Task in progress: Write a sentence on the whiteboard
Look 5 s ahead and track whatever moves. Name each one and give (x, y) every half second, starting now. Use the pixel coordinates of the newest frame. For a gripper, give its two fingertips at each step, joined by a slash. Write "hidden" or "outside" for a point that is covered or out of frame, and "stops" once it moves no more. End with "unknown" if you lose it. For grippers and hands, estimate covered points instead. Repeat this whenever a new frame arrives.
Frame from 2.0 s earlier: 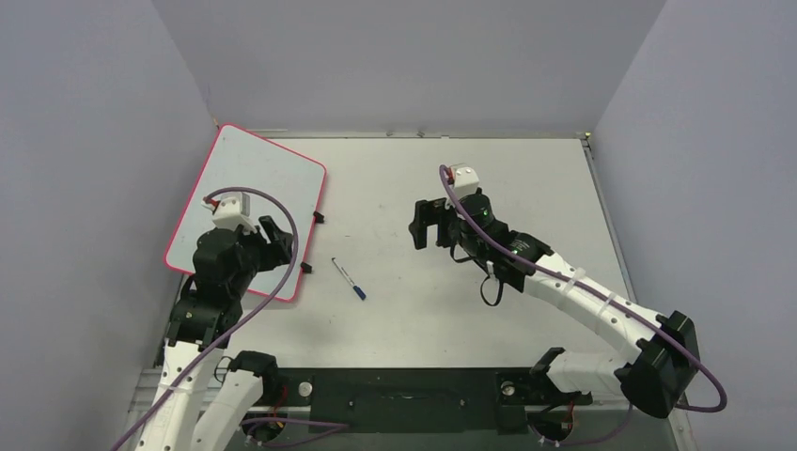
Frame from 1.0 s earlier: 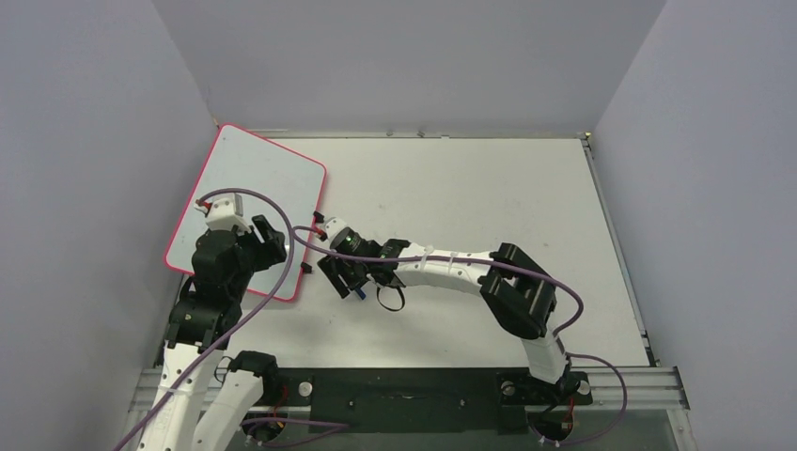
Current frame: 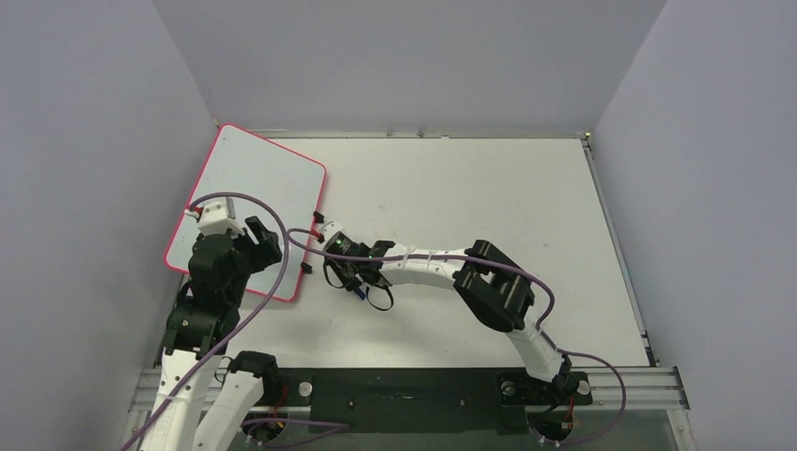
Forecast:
white marker pen: (347, 277) (385, 228) (419, 202) (449, 191) stops
blue marker cap: (360, 293) (389, 252) (413, 229) (433, 217) stops
robot's left gripper: (247, 241)/(274, 233) (276, 226)/(300, 221) (337, 215)/(355, 217) (386, 213)/(396, 222) (421, 216)/(430, 227) (428, 217)/(436, 231) (430, 209)/(438, 222) (434, 211)/(442, 220) (438, 220)/(445, 229) stops
robot's right gripper: (347, 281)/(350, 279) (382, 227)/(386, 227) (423, 200)/(426, 201) (446, 193)/(447, 194) (445, 193)/(446, 194) (445, 195)/(447, 196) (440, 200)/(442, 201) stops

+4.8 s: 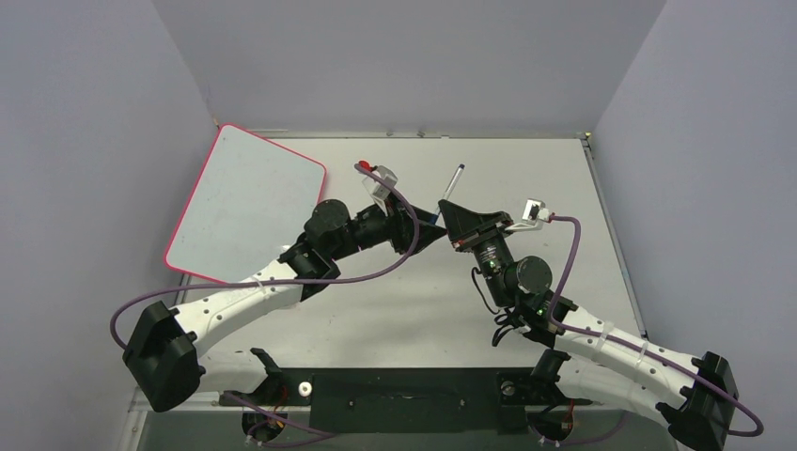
white marker pen: (448, 193) (450, 194) (452, 206) (456, 215) (461, 224) (460, 225) (461, 227) (462, 228) (465, 227) (486, 223) (514, 226)
blue marker cap: (435, 221) (433, 221) (429, 228) (428, 233) (428, 238) (428, 239) (428, 239) (428, 241) (428, 242) (424, 243) (431, 262)
robot's left gripper: (436, 216)/(446, 229) (440, 220)/(443, 223) (437, 228)/(439, 232) (435, 241)/(436, 247) (437, 240)/(438, 245) (435, 242)/(436, 248) (435, 242)/(436, 248) (435, 242)/(436, 247) (435, 238)/(436, 244) (422, 236)/(425, 241) (435, 262)/(438, 266)
robot's right gripper: (441, 201)/(443, 201) (441, 202)/(443, 202) (433, 217)/(443, 213) (432, 223)/(439, 218) (430, 232)/(434, 228) (436, 229)/(441, 225) (431, 231)/(434, 229) (433, 230)/(435, 228) (435, 228)/(437, 227) (468, 213)/(471, 214) (498, 219)/(501, 220)

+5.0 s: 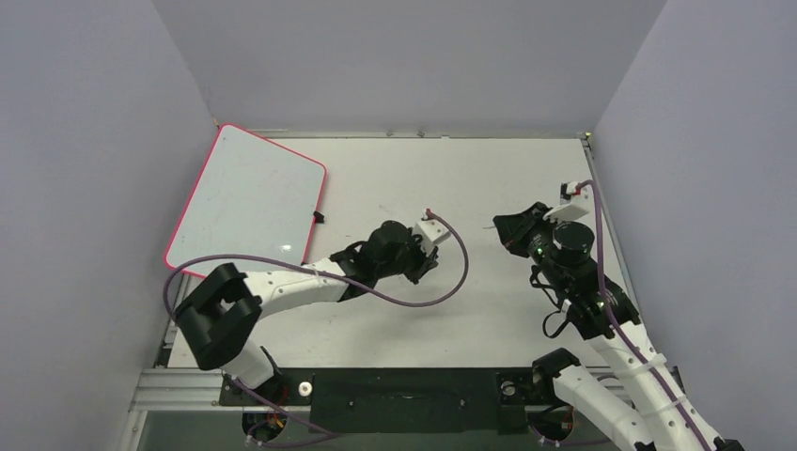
red-framed whiteboard: (253, 213) (253, 213) (253, 213) (253, 213) (253, 213) (253, 213) (253, 213) (256, 213) (278, 213) (327, 222) (376, 241)
robot's left gripper: (435, 259)/(438, 263) (438, 275)/(442, 279) (432, 268)/(446, 282) (388, 215)/(409, 222) (232, 158)/(257, 147) (183, 178)/(201, 159) (177, 189)/(191, 167) (191, 187)/(201, 167) (219, 171)/(231, 154) (293, 164)/(309, 153) (356, 180)/(373, 178)

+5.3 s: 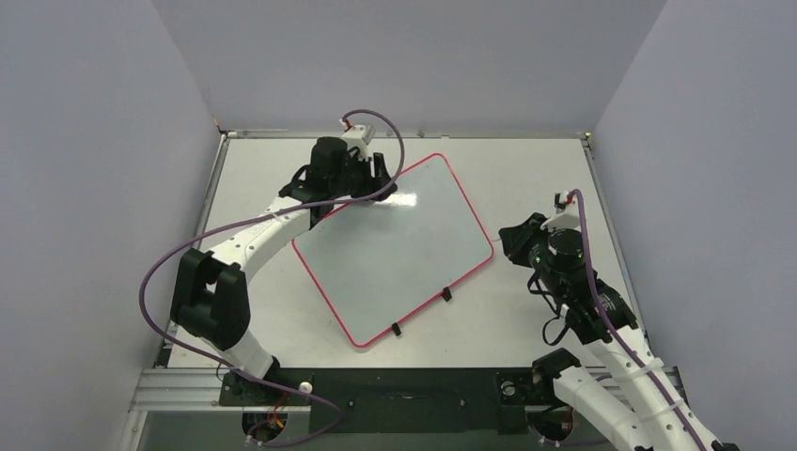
white marker pen: (521, 235) (523, 236) (525, 237) (526, 237) (527, 237) (526, 237) (525, 237) (524, 237) (517, 237) (504, 237) (495, 242)
red-framed whiteboard: (395, 249) (403, 251) (406, 252) (406, 252) (406, 252) (407, 251) (408, 251) (409, 250) (417, 249) stops
robot's left gripper: (379, 184)/(397, 188) (400, 186)/(417, 194) (386, 175)/(404, 185) (317, 148)/(342, 155) (352, 179)/(365, 183) (369, 196)/(377, 199) (377, 213)/(381, 214) (387, 212)/(388, 212) (395, 209)/(398, 210) (403, 209)/(406, 211) (394, 217)/(397, 220)
robot's right gripper: (502, 230)/(506, 231) (504, 232)/(508, 233) (506, 232)/(510, 233) (507, 232)/(511, 233) (508, 232)/(512, 233) (507, 232)/(512, 233) (507, 233)/(511, 234) (506, 232)/(510, 234) (499, 229)/(503, 230) (485, 229)/(489, 229) (478, 235)/(481, 235)

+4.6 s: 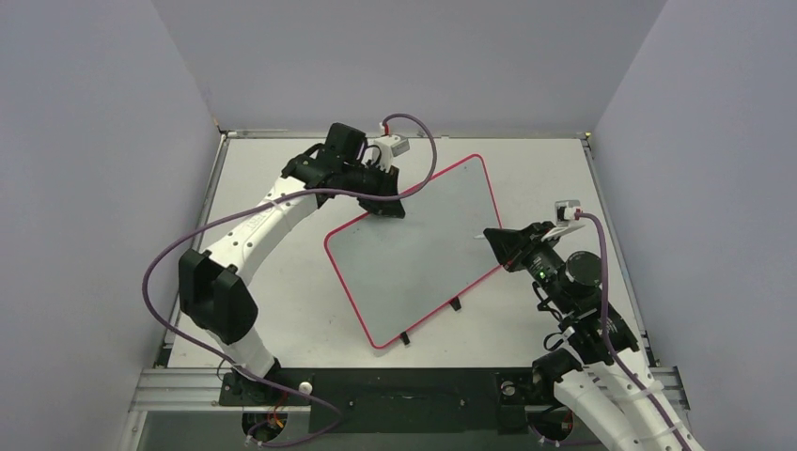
white marker pen: (503, 237) (492, 244) (460, 258) (427, 280) (408, 287) (399, 285) (392, 281) (384, 275) (376, 269) (375, 272) (379, 282)
robot's right gripper: (486, 229)/(489, 229) (474, 238)/(477, 237) (441, 257)/(443, 254) (402, 283)/(404, 279) (382, 289)/(384, 285) (378, 284)/(381, 280) (370, 279)/(372, 274) (354, 268)/(357, 263) (349, 253)/(352, 249) (357, 266)/(360, 262) (364, 286)/(367, 281)

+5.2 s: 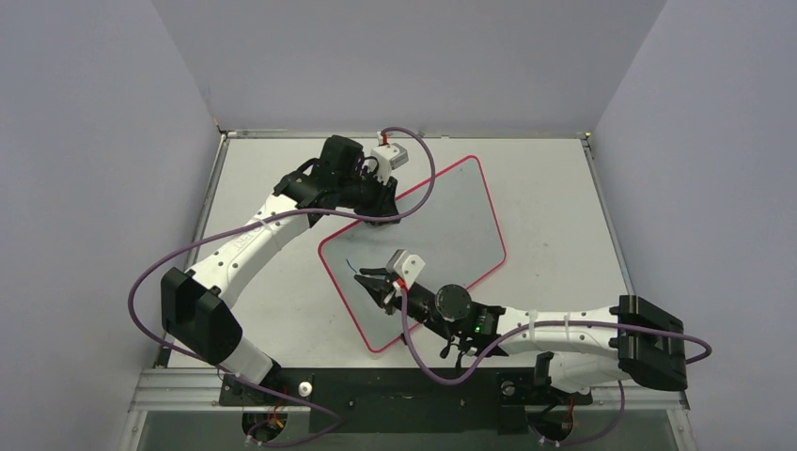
white marker pen: (377, 282) (367, 267) (369, 264) (378, 258) (388, 266) (383, 276) (376, 280) (382, 271) stops
robot's right gripper: (355, 275)/(358, 270) (348, 257)/(351, 253) (350, 253)/(354, 249) (361, 245)/(365, 242) (370, 256)/(374, 253) (362, 268)/(366, 264) (354, 271)/(357, 268) (363, 261)/(366, 257) (371, 255)/(375, 252) (368, 254)/(372, 251) (364, 261)/(368, 257)

